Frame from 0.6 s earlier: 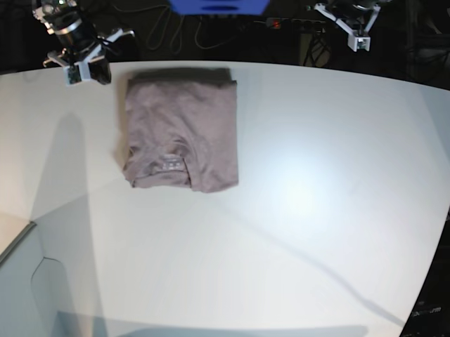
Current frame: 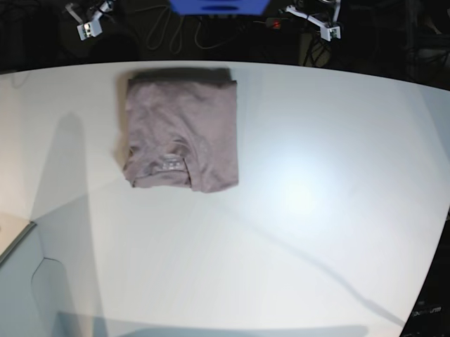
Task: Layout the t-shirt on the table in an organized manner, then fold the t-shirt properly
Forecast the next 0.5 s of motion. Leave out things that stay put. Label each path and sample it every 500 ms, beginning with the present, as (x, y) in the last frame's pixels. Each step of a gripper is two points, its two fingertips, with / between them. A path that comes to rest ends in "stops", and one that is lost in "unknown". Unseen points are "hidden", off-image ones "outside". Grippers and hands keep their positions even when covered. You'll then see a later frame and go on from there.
robot's left gripper: (298, 20)/(298, 20) (285, 16)/(285, 16)
robot's right gripper: (121, 18)/(121, 18) (128, 9)/(127, 9)

